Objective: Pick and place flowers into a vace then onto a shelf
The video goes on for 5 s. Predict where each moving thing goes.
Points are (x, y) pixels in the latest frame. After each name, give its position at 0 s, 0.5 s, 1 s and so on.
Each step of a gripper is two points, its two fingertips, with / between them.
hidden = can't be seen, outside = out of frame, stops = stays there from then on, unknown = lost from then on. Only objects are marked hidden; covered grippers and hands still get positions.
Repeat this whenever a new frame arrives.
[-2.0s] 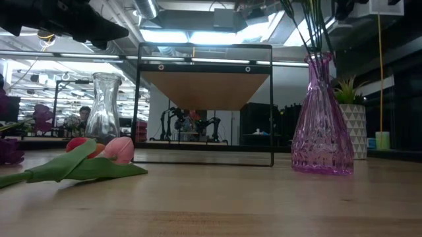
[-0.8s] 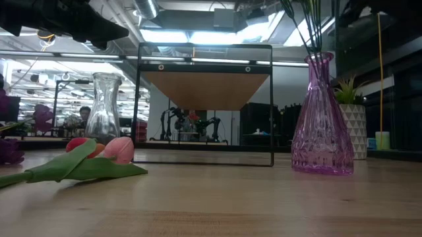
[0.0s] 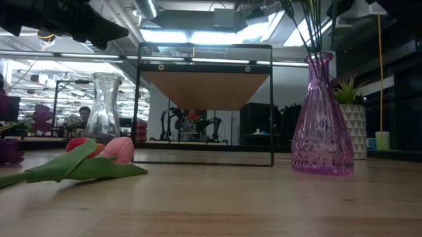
purple glass vase: (322, 116) (322, 116) (322, 116) (324, 116) (325, 116) stops
red flower bunch with grassy leaves: (334, 18) (326, 14) (320, 13) (320, 16) (320, 18) (324, 21) (323, 22) (321, 23) stops

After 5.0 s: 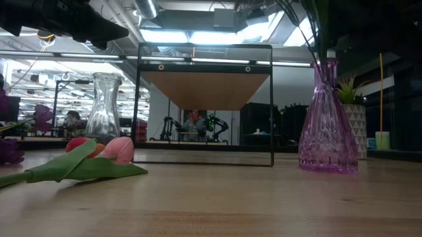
red flower bunch with grassy leaves: (320, 26) (324, 32) (326, 36) (328, 40) (330, 42) stops
robot's right gripper: outside outside/(298, 4) outside/(304, 9) (330, 7)/(311, 24) (334, 28)/(316, 42) (333, 27)/(318, 40) (355, 53)/(348, 66) (403, 48)/(396, 69) outside outside outside

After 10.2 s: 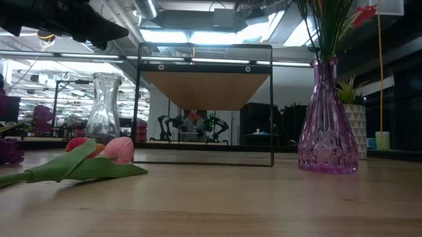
white tulip: hidden hidden hidden hidden hidden (409, 110) (392, 77) (372, 63) (358, 50) (355, 39) (350, 33)
robot's right gripper: outside outside outside outside outside outside outside (375, 49)/(375, 49) (339, 41)/(339, 41) (346, 24)/(346, 24) (344, 32)/(344, 32)

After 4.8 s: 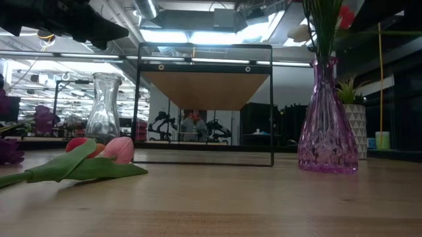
white tulip: (353, 33) (346, 31) (348, 18) (360, 14) (372, 13) (382, 11) (382, 10) (381, 8) (381, 7) (379, 9) (366, 8)
robot's right gripper: (350, 28)/(350, 28) (332, 30)/(332, 30) (320, 2)/(320, 2) outside outside outside outside outside outside outside outside

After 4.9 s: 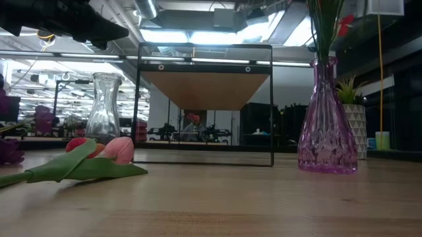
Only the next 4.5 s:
white tulip: (366, 8) hidden hidden hidden (380, 5) hidden hidden (333, 20) (331, 29) (329, 33)

